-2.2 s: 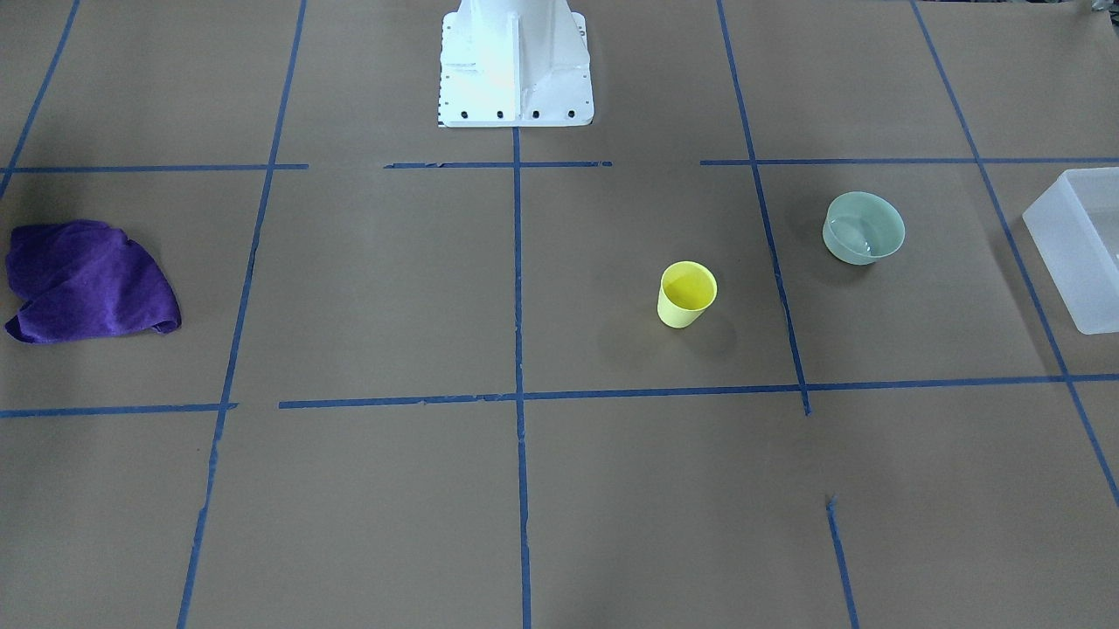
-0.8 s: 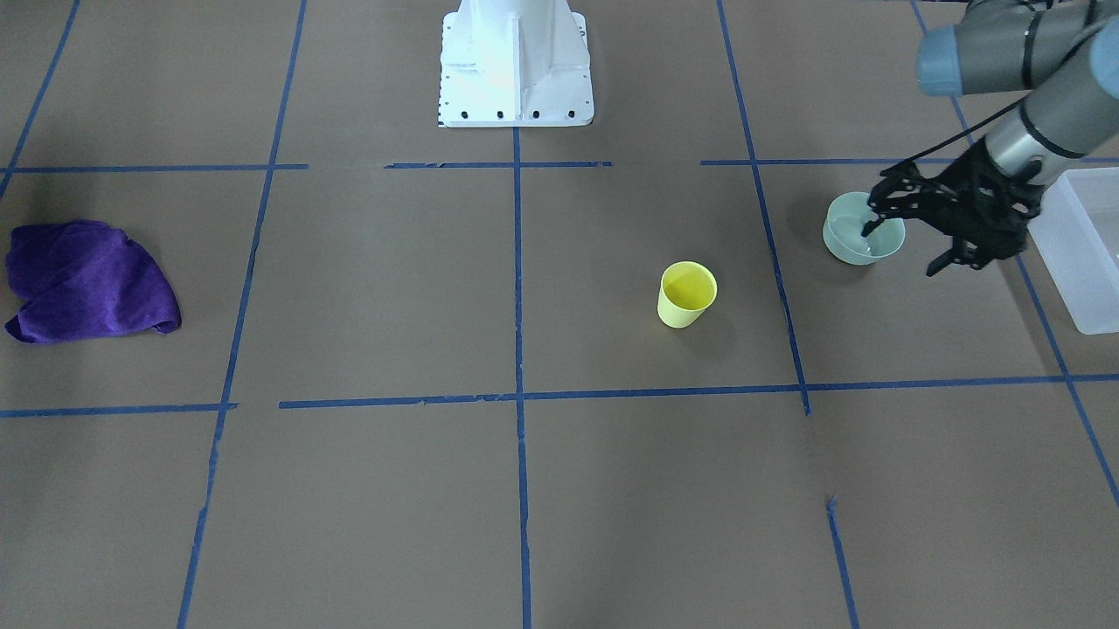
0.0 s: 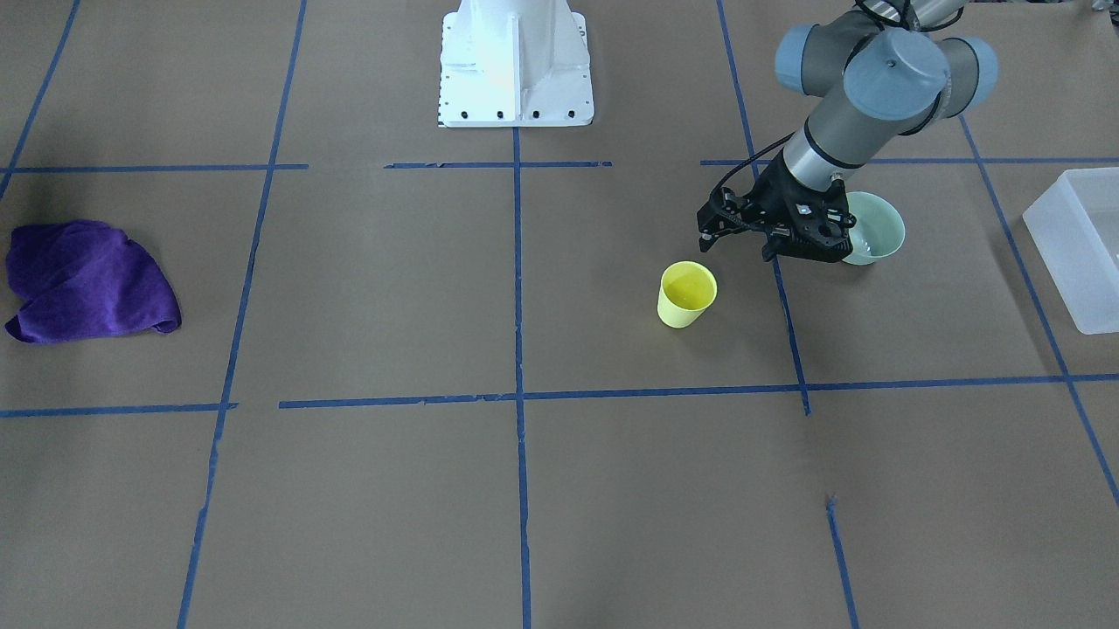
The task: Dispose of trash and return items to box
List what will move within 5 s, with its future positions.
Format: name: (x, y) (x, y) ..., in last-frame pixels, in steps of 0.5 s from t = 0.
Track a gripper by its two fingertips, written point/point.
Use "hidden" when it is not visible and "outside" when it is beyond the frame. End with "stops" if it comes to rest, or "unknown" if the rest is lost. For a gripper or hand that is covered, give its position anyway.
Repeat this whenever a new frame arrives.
yellow cup: (687, 294) (687, 294) (686, 293) (679, 284) (672, 275) (748, 276) (830, 278) (893, 280) hidden hidden (1114, 255)
robot's left gripper: (762, 257)/(705, 247) (755, 283)/(697, 278) (736, 285)/(682, 280) (714, 281)/(680, 278) (692, 277)/(689, 276) (674, 272)/(671, 272) (776, 290)/(772, 289) (963, 284)/(959, 283) outside outside outside

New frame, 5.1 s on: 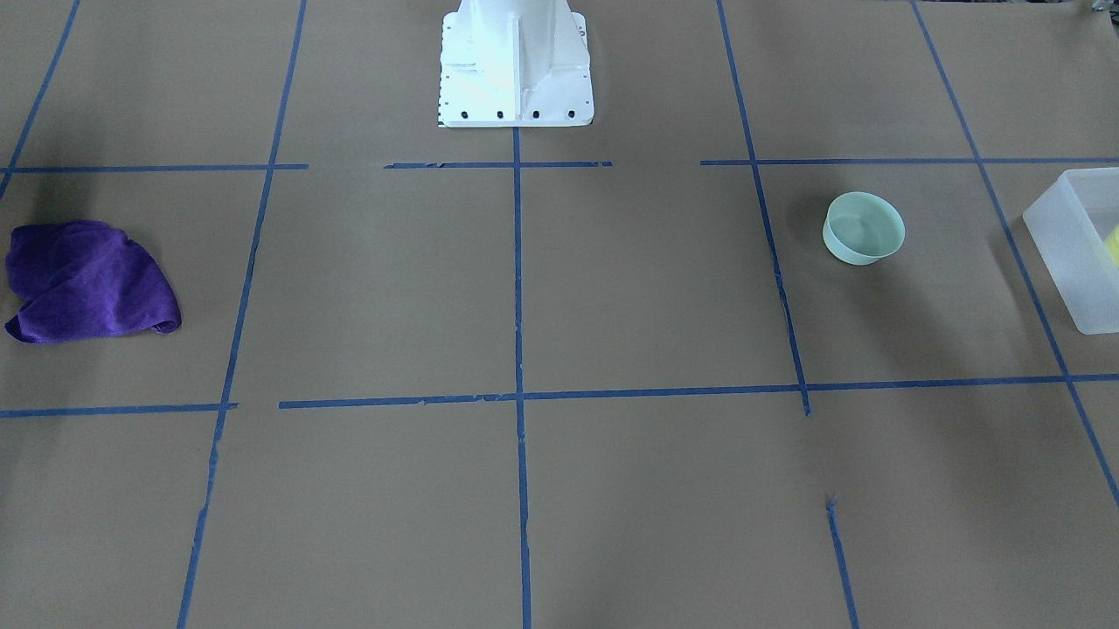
purple cloth: (89, 283) (89, 283) (89, 283) (89, 283) (89, 283) (90, 284) (92, 285) (94, 286) (64, 265) hidden hidden
robot's left gripper: outside outside outside outside outside outside/(1077, 219) outside/(1056, 224) outside/(1050, 225) (1093, 249)/(1026, 231) (1075, 250)/(1009, 237) (1002, 247)/(942, 240)
robot's right gripper: outside outside outside (23, 311)/outside (103, 299)/(42, 315) (150, 246)/(90, 254) (155, 249)/(98, 253) (135, 257)/(120, 258) (46, 237)/(44, 237) outside outside

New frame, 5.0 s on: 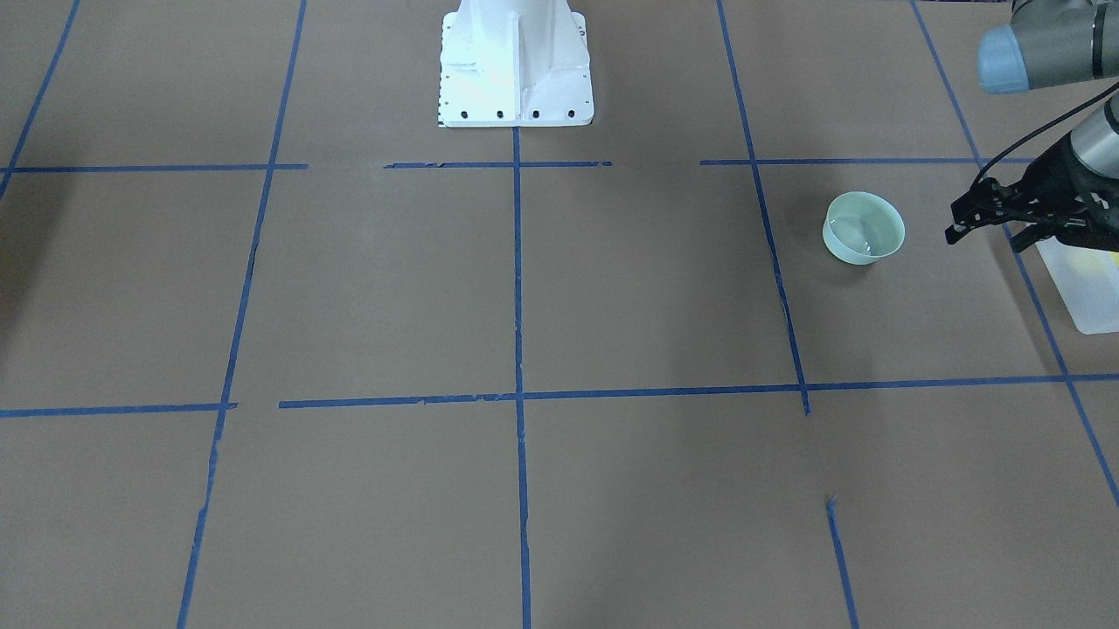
robot's left gripper: (1001, 247)/(941, 240) (947, 236)/(890, 237) (893, 220)/(839, 227) (860, 213)/(808, 221) (846, 231)/(799, 238) (822, 241)/(819, 241) (903, 235)/(901, 235) (1117, 246)/(1115, 246) outside outside outside

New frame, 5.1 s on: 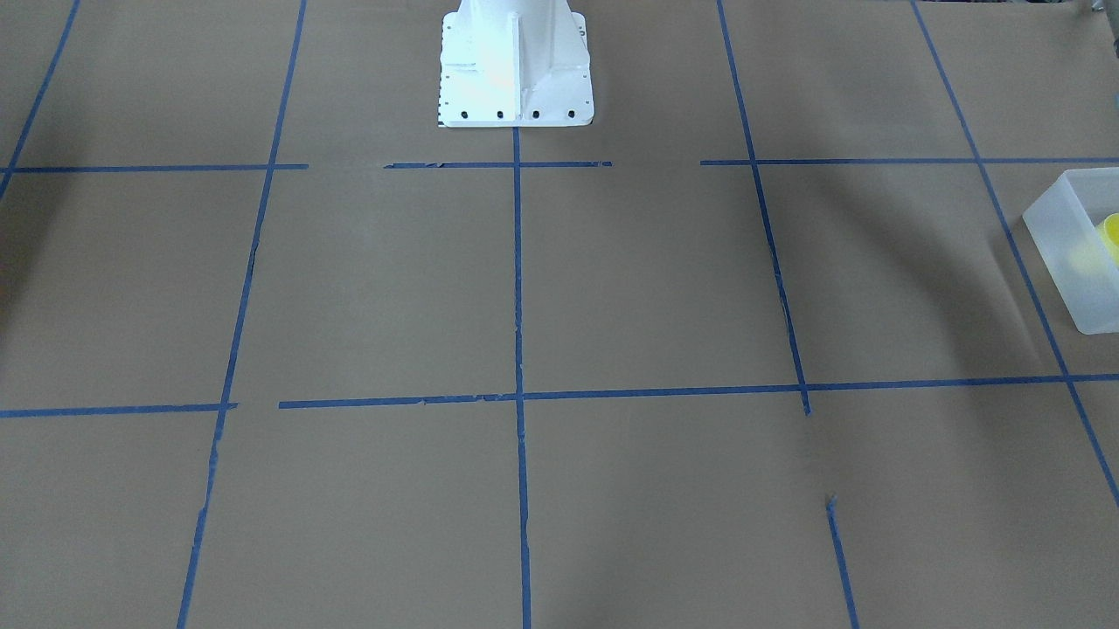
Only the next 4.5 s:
robot's left gripper: outside outside outside/(1117, 221) outside outside outside outside outside outside outside

